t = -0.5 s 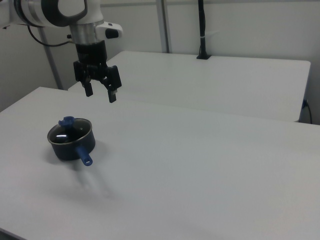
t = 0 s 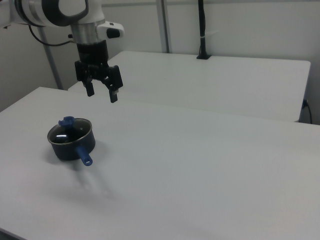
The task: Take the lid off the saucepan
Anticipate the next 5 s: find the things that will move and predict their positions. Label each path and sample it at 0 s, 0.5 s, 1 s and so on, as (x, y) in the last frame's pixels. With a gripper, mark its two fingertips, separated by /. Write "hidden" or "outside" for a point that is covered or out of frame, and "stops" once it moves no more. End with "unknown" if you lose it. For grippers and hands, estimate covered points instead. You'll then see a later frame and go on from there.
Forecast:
gripper: (114, 102)/(93, 96) (114, 102)/(93, 96) (114, 103)/(93, 97) (114, 104)/(93, 99) (116, 105)/(95, 101) (88, 103)/(69, 99) (77, 108)/(58, 105) (76, 117)/(58, 115) (75, 120)/(61, 118) (76, 125)/(61, 124) (77, 122)/(58, 120)

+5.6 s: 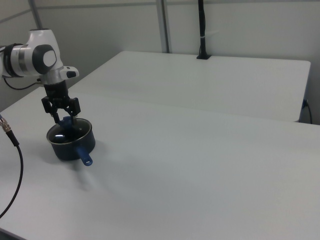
glass lid with blue knob: (69, 130) (69, 130) (68, 125) (69, 117) (96, 121) (119, 125) (129, 136) (139, 146) (150, 152) (163, 155) (172, 157)
gripper: (75, 124)/(59, 123) (73, 125)/(61, 123) (71, 124)/(59, 123) (70, 109)/(57, 108) (80, 104)/(67, 102) (130, 117)/(117, 114) (137, 135)/(125, 133) (143, 139)/(130, 137) (159, 146)/(147, 144) (174, 151)/(162, 149) (176, 154)/(164, 150)

